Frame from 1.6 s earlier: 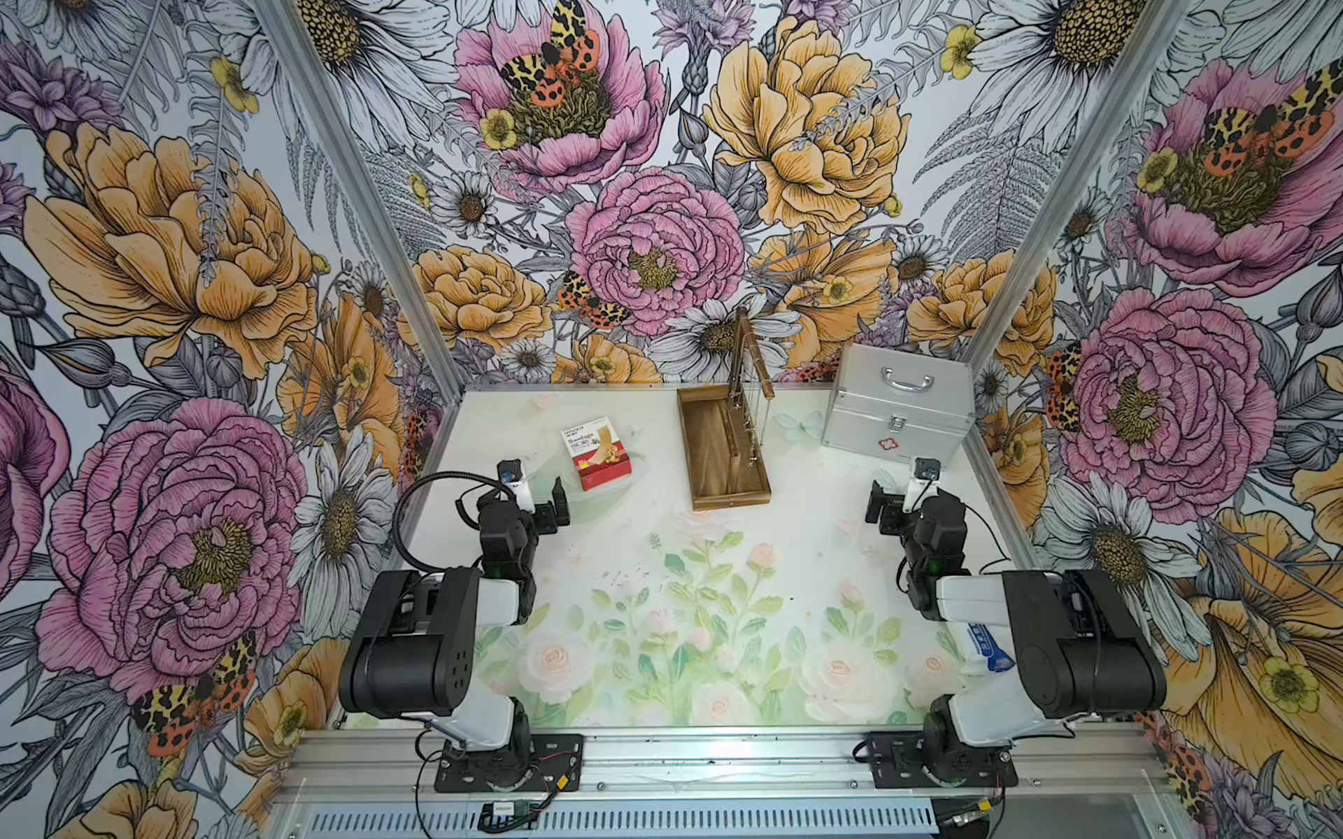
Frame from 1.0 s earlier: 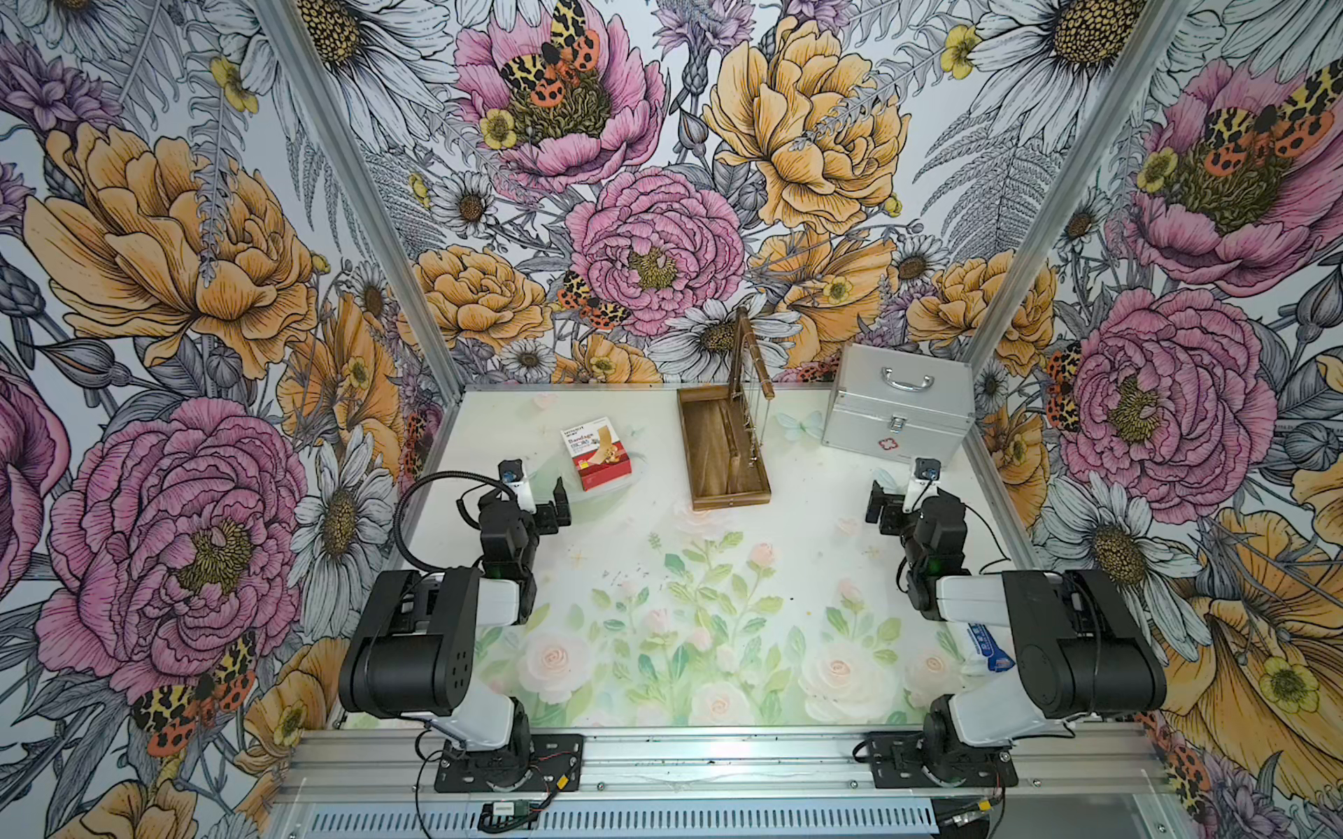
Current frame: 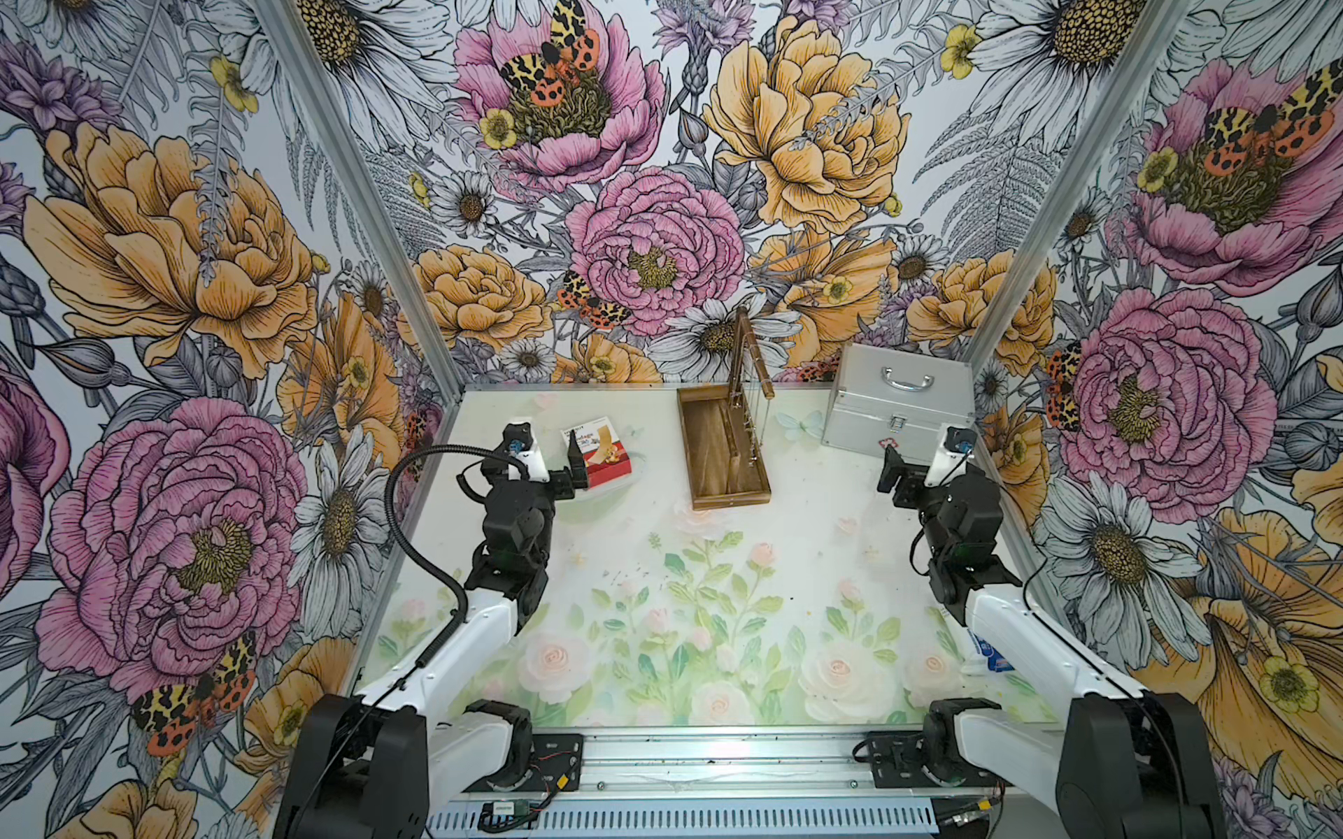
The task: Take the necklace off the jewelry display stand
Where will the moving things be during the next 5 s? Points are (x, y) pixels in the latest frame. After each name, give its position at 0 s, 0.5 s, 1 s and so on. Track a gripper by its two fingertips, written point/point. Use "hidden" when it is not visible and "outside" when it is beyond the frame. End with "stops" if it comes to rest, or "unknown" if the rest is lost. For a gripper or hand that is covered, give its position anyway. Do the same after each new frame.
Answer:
thin silver chain necklace: (758, 378) (758, 378) (758, 378) (758, 378) (761, 386) (775, 409) (787, 409) stops
robot's left gripper: (511, 438)/(571, 434) (484, 425)/(530, 397) (607, 429)/(641, 415) (682, 481)/(712, 467) (697, 500)/(724, 483) (718, 502)/(745, 484) (743, 503)/(773, 483) (717, 507)/(758, 483) (618, 488)/(665, 467) (599, 495)/(648, 477) (608, 499)/(659, 485)
robot's right gripper: (890, 448)/(947, 456) (916, 459)/(965, 489) (858, 501)/(900, 520) (841, 508)/(884, 523) (843, 507)/(886, 522) (848, 504)/(891, 519) (853, 506)/(898, 522) (852, 505)/(895, 519) (793, 497)/(816, 512) (761, 493)/(777, 508) (760, 488)/(774, 500)

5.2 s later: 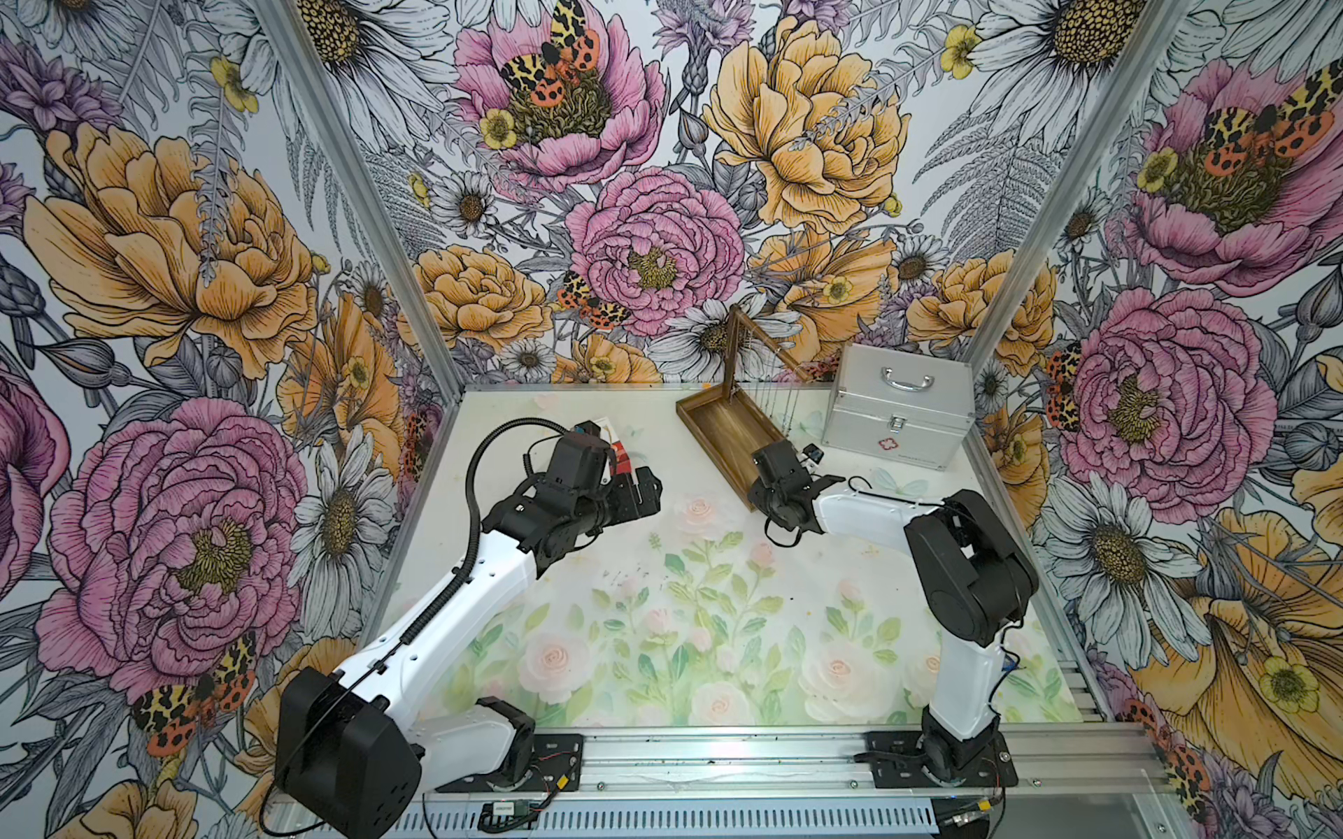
wooden jewelry display stand: (749, 430) (749, 430) (739, 431) (730, 436) (721, 443) stops
thin silver chain necklace: (789, 409) (789, 409) (778, 403) (765, 401) (752, 401) stops
robot's left gripper: (608, 499)/(659, 486) (602, 498)/(652, 483) (595, 496)/(645, 479) (589, 498)/(638, 479) (585, 503)/(633, 483) (591, 513)/(638, 494) (602, 509)/(646, 486) (624, 502)/(659, 480) (628, 500)/(664, 477) (612, 468)/(654, 445) (569, 440)/(610, 416)
robot's right gripper: (760, 490)/(774, 501) (763, 490)/(773, 498) (771, 487)/(778, 492) (783, 484)/(790, 487) (788, 486)/(794, 488) (796, 487)/(801, 488) (797, 487)/(801, 487) (796, 486)/(803, 487) (787, 482)/(811, 483) (796, 486)/(831, 489) (821, 432)/(852, 445)

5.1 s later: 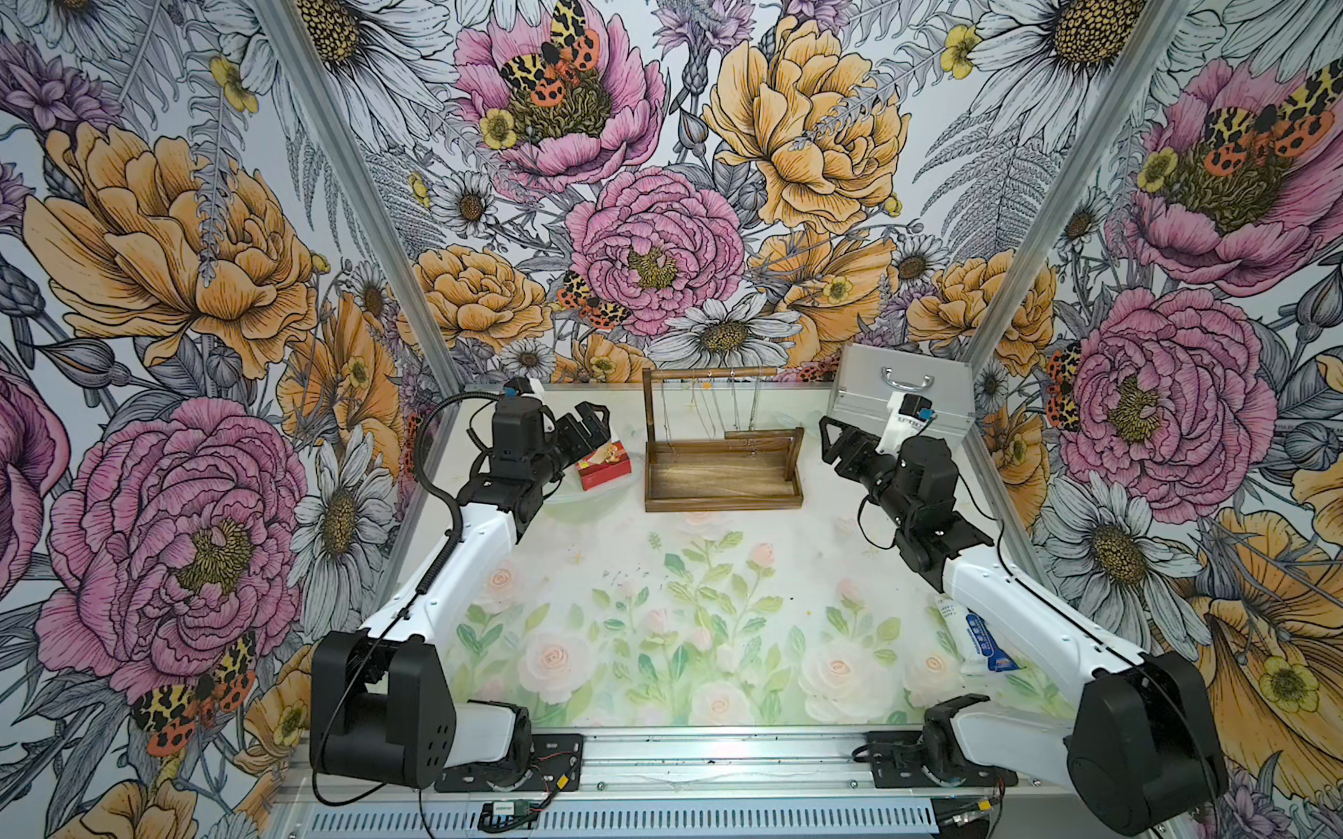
robot's right gripper: (824, 420)/(854, 433) (820, 456)/(842, 469) (822, 427)/(838, 435) (787, 404)/(804, 411) (767, 364)/(783, 369) (771, 373)/(781, 375) (763, 383)/(771, 384) (757, 384)/(766, 385) stops

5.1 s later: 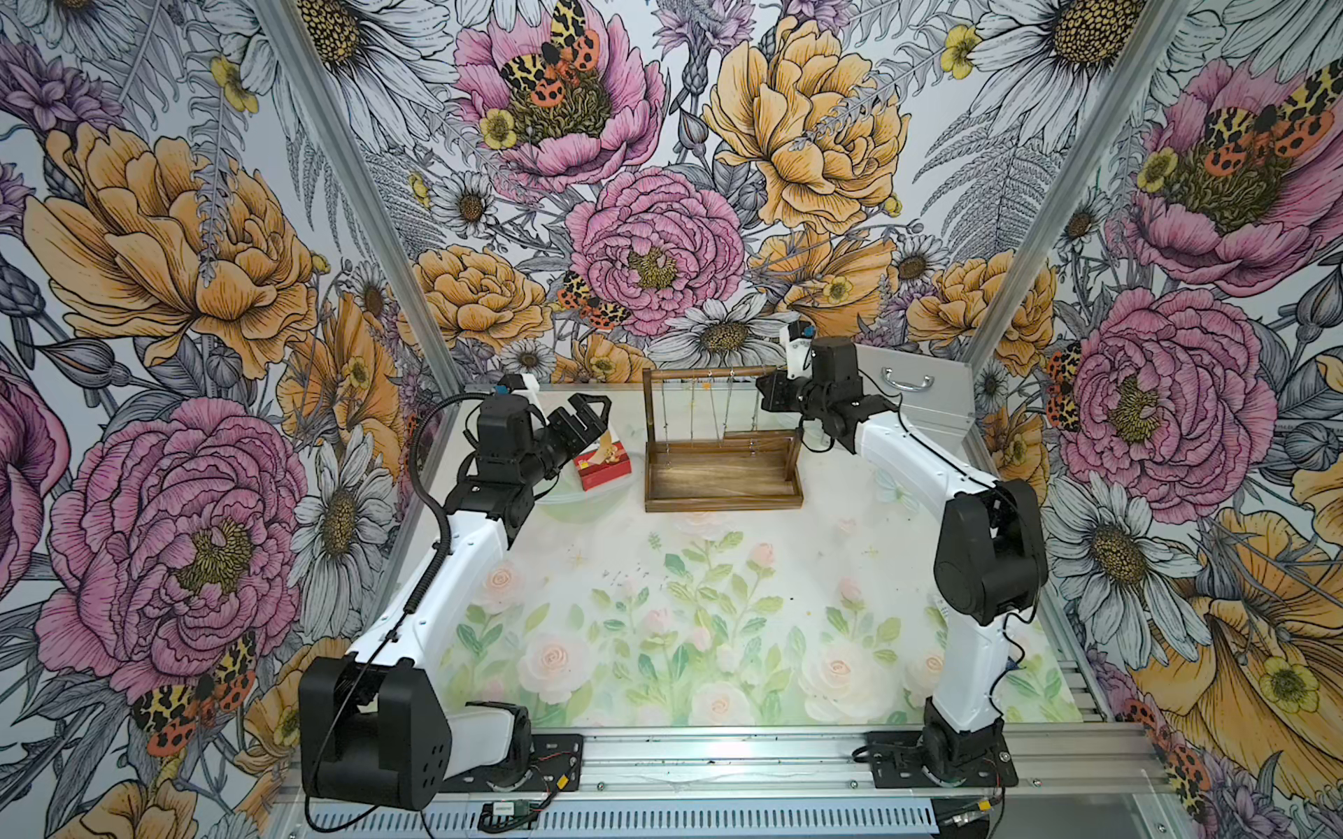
thin silver chain necklace: (755, 411) (758, 415) (764, 417) (774, 422) (791, 415) (808, 405) (822, 393) (830, 387) (824, 411) (816, 441) (808, 472)
robot's left gripper: (575, 430)/(608, 401) (575, 430)/(608, 401) (575, 430)/(608, 401) (575, 430)/(608, 401) (575, 430)/(608, 401) (575, 434)/(608, 404) (566, 431)/(601, 401) (533, 416)/(570, 386) (542, 393)/(577, 373) (689, 420)/(711, 438) (791, 486)/(814, 526)
robot's right gripper: (760, 380)/(761, 380) (763, 380)/(764, 380) (772, 383)/(772, 383) (782, 382)/(782, 382) (802, 371)/(803, 371) (820, 350)/(820, 350) (832, 335)/(833, 335) (843, 325)/(844, 326) (829, 353)/(830, 353) (812, 399)/(812, 399) (814, 428)/(815, 428)

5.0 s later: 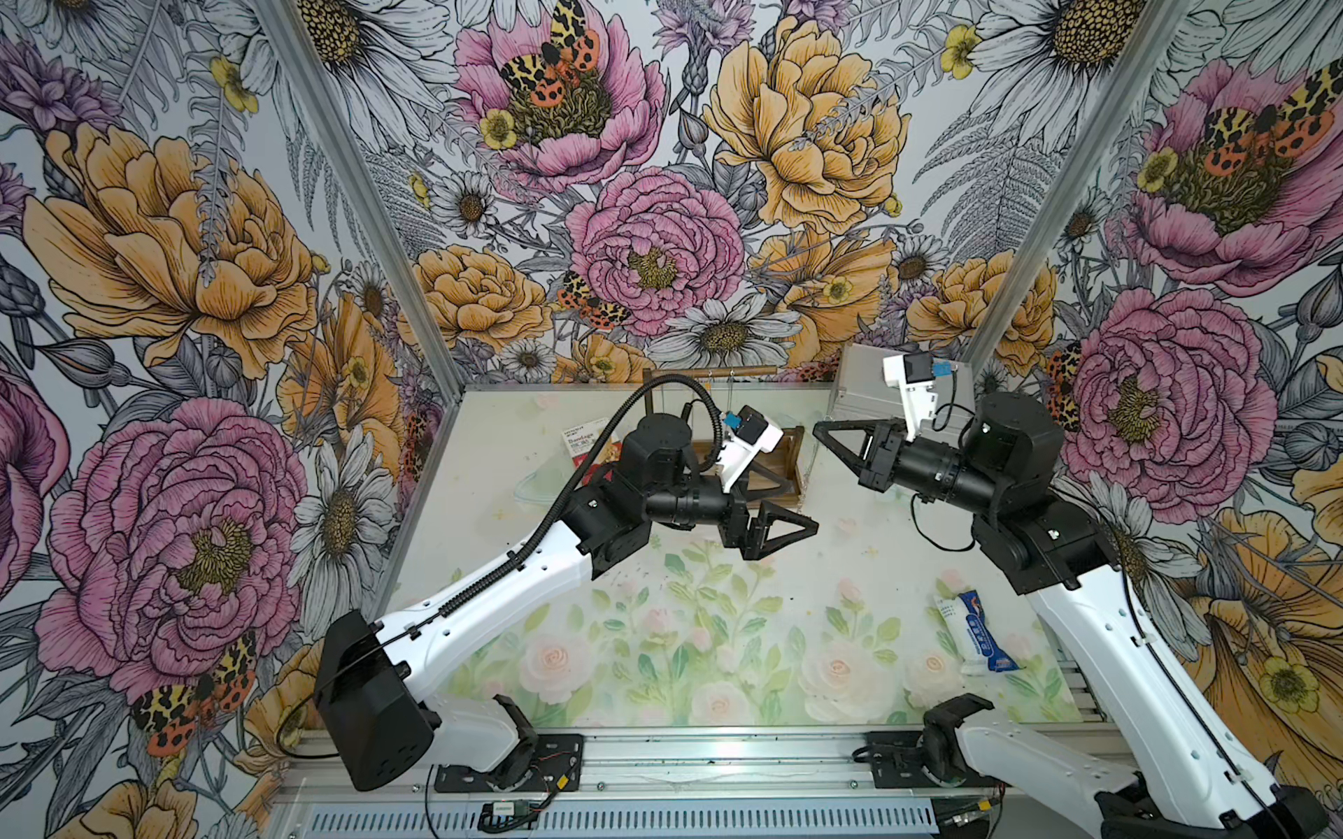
thin silver chain necklace: (808, 472) (806, 477) (803, 482) (800, 488) (774, 507) (746, 527) (679, 571) (642, 602) (635, 614) stops
robot's left gripper: (791, 486)/(814, 526) (797, 483)/(825, 517) (807, 490)/(825, 509) (809, 501)/(820, 512) (810, 515)/(811, 516) (759, 551)/(760, 552) (689, 616)/(690, 616) (638, 655)/(639, 655) (622, 661)/(624, 660) (615, 657)/(616, 657) (622, 647)/(624, 646)
robot's right gripper: (814, 428)/(815, 428) (807, 446)/(807, 446) (807, 447)/(807, 447) (804, 450)/(804, 449) (796, 453)/(797, 453) (763, 478)/(764, 478) (688, 521)/(689, 520) (652, 557)/(653, 557) stops

